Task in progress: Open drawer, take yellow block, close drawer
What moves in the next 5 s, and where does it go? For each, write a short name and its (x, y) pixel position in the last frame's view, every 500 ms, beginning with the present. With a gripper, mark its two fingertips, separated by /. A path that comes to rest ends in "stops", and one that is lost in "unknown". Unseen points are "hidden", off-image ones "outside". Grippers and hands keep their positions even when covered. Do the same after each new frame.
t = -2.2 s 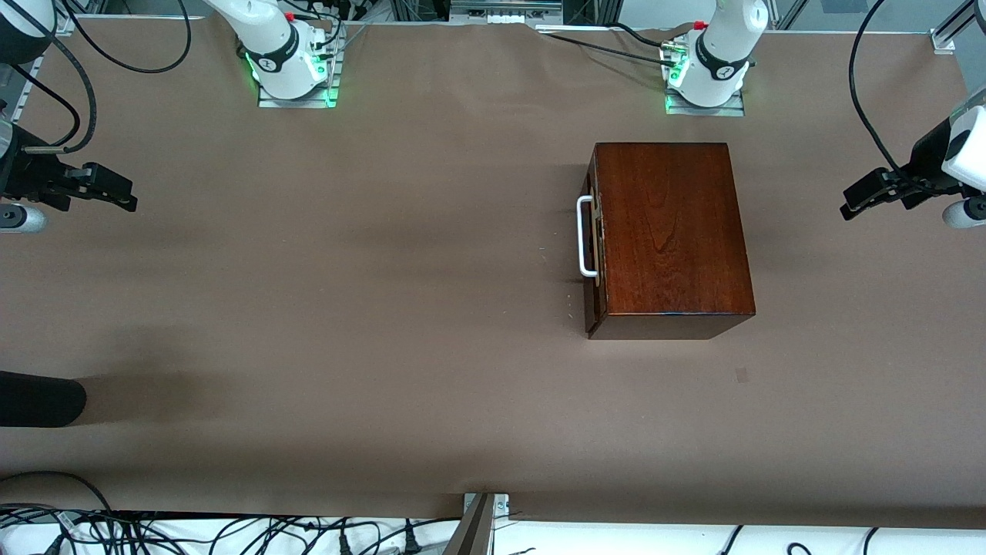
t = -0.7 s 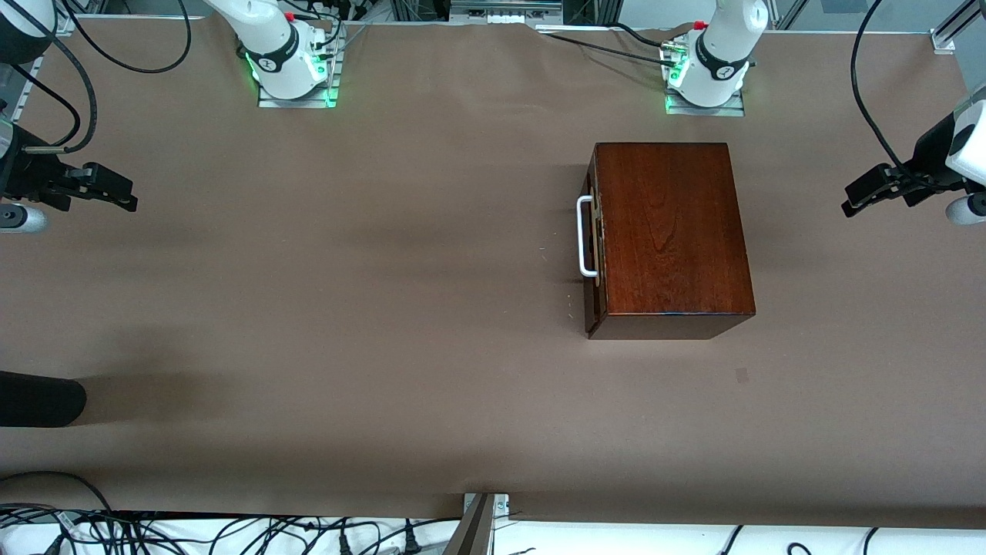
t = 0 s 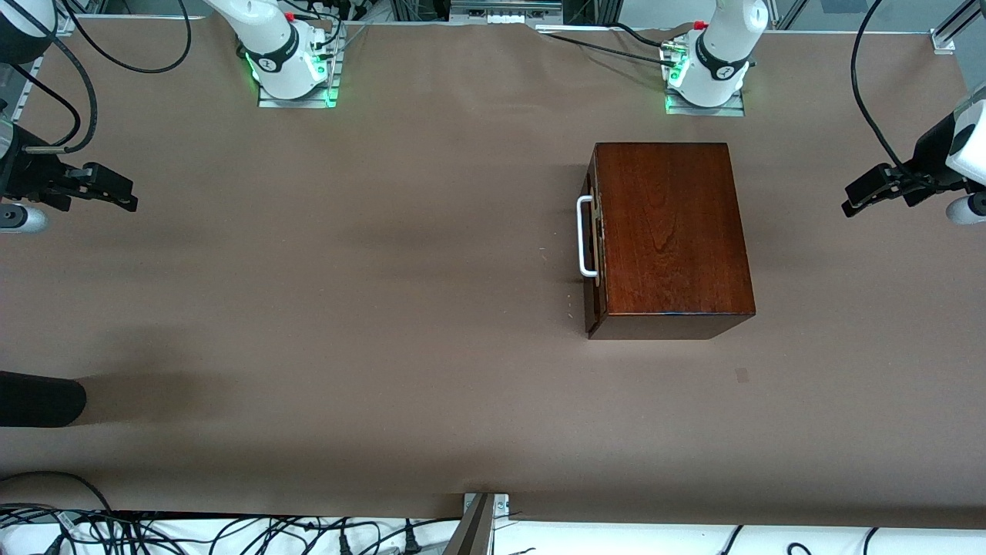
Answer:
robot's left gripper: (848, 211)/(905, 201) (848, 211)/(905, 201) (844, 211)/(901, 201) (725, 204)/(779, 189) (640, 202)/(693, 194) (570, 202)/(622, 201) (530, 208)/(576, 211) (538, 223)/(583, 225) stops

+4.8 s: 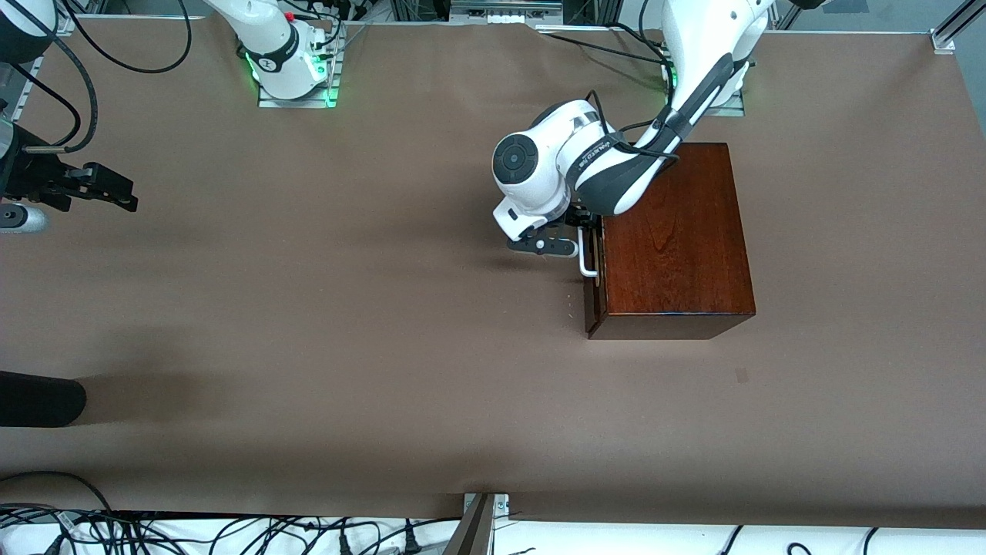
wooden drawer with white handle: (659, 237) (654, 237) (640, 237) (626, 237) (616, 237) (610, 237) (609, 237) (602, 237) (592, 237) stops
yellow block: hidden hidden (599, 217) (588, 217) (578, 217) (571, 217) (570, 217) (562, 218) (550, 219) stops
robot's left gripper: (545, 223)/(586, 226) (540, 219)/(581, 222) (524, 212)/(565, 214) (506, 212)/(547, 214) (497, 212)/(538, 214) (490, 212)/(530, 214) (489, 212)/(529, 214) (475, 210)/(517, 213) (472, 210)/(513, 213) (475, 206)/(516, 208) (480, 189)/(524, 192)

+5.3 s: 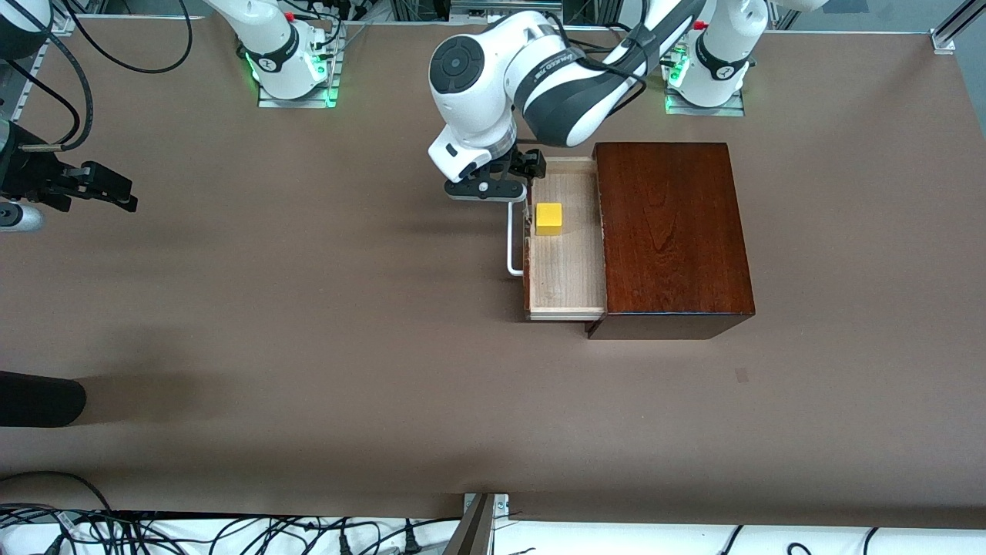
yellow block: (549, 219) (549, 219) (549, 219) (549, 219) (549, 219) (549, 219) (549, 219) (549, 219) (549, 217) (547, 205) (483, 218)
robot's left gripper: (484, 178)/(530, 180) (531, 189)/(584, 185) (607, 187)/(667, 178) (784, 175)/(853, 172) (826, 182)/(891, 177) (838, 186)/(902, 180) (842, 190)/(906, 185) (843, 196)/(908, 191) (843, 199)/(907, 194) (846, 202)/(911, 196) (849, 206)/(914, 201)
robot's right gripper: (71, 205)/(132, 206) (98, 196)/(154, 210) (195, 173)/(237, 204) (346, 147)/(369, 192) (492, 139)/(498, 183) (547, 159)/(550, 201) (549, 177)/(551, 217) (547, 188)/(550, 227) (548, 201)/(550, 231) (552, 196)/(553, 220) (489, 200)/(499, 225)

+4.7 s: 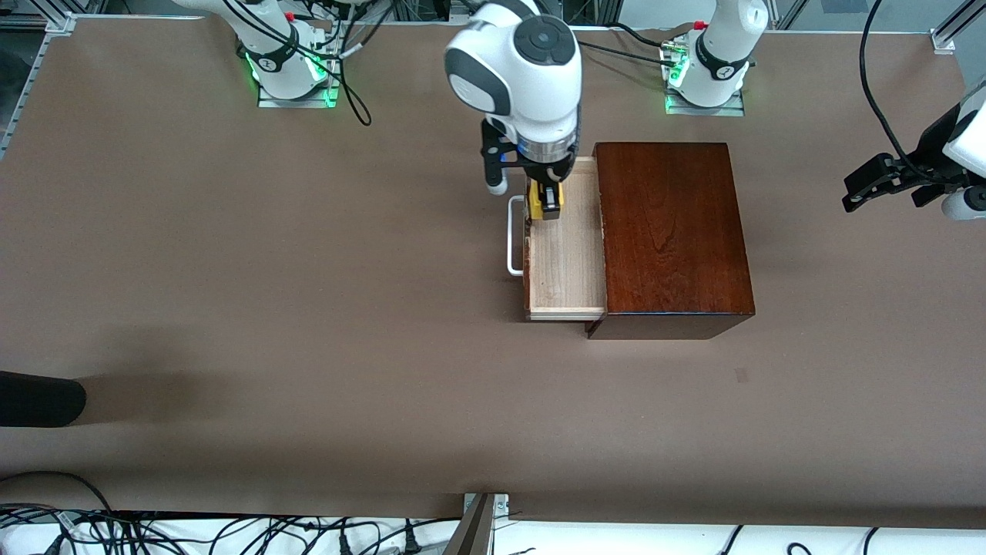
yellow block: (545, 200) (440, 231) (298, 274) (182, 311) (156, 328) (166, 336) (174, 342) stops
robot's left gripper: (848, 206)/(913, 200) (849, 206)/(914, 201) (850, 207)/(915, 202) (850, 208)/(915, 203) (848, 211)/(913, 205) (848, 211)/(913, 205) (845, 212)/(910, 207) (827, 217)/(890, 214) (744, 199)/(804, 193) (650, 181)/(704, 164) (537, 169)/(581, 140)
robot's right gripper: (544, 192)/(547, 217) (441, 218)/(456, 243) (289, 270)/(312, 289) (157, 306)/(182, 315) (149, 339)/(172, 341) (163, 342)/(186, 343) (166, 341)/(191, 342) (121, 341)/(165, 344) (68, 298)/(122, 301) (46, 232)/(109, 236) (67, 216)/(128, 220)

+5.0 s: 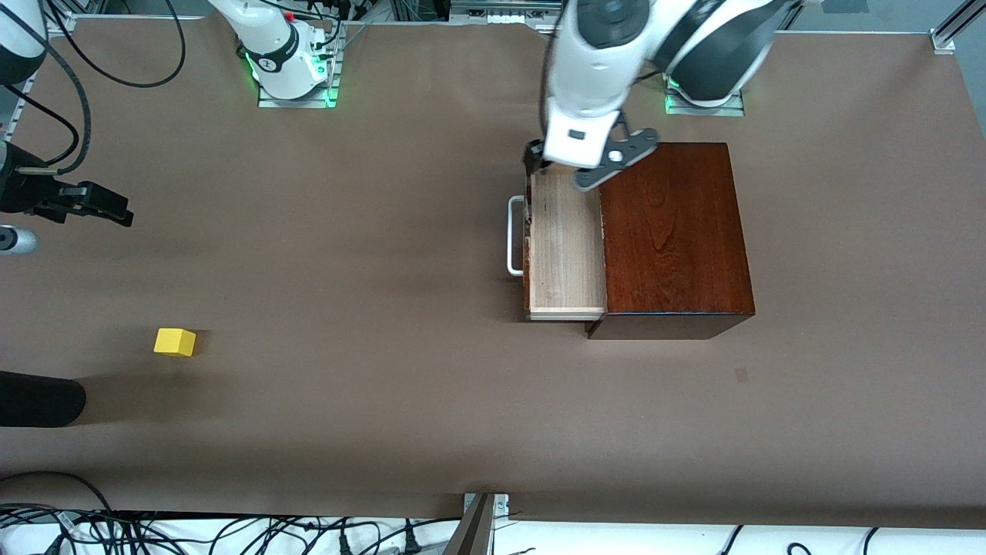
wooden drawer with white handle: (592, 237) (592, 237) (592, 237) (592, 237) (592, 237) (592, 237) (592, 237) (594, 238) (605, 239) (624, 238) (641, 237)
robot's left gripper: (540, 168)/(586, 141) (474, 199)/(507, 166) (477, 232)/(500, 196) (485, 239)/(503, 201) (488, 241)/(501, 201) (493, 242)/(505, 202) (499, 245)/(512, 206) (504, 250)/(517, 210) (512, 257)/(524, 217) (528, 256)/(538, 215) (556, 256)/(566, 215)

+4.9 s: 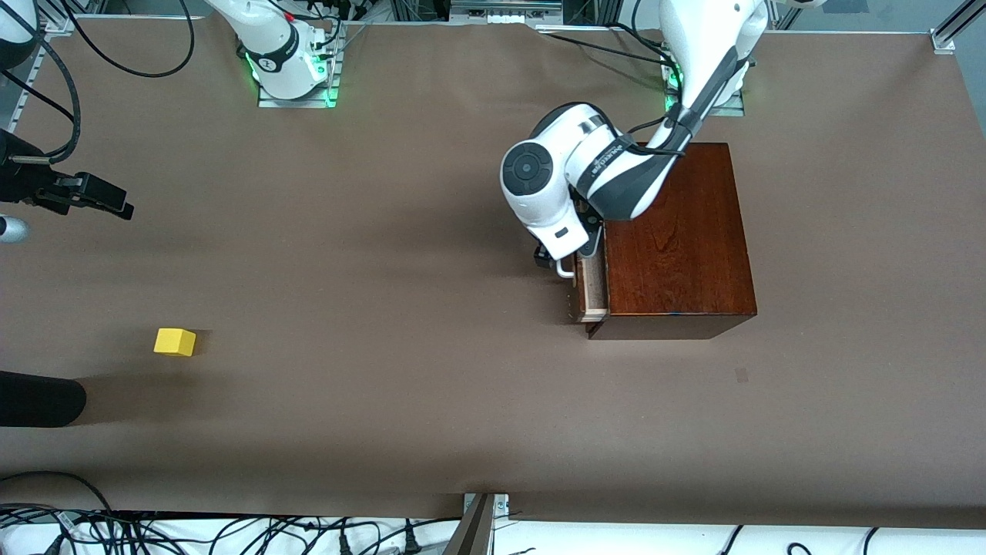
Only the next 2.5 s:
wooden drawer with white handle: (639, 237) (647, 237) (654, 237) stops
robot's left gripper: (551, 256)/(561, 215) (575, 256)/(585, 215) (570, 260)/(581, 217) (545, 232)/(566, 189) (687, 238)/(730, 204) (828, 219)/(888, 205)

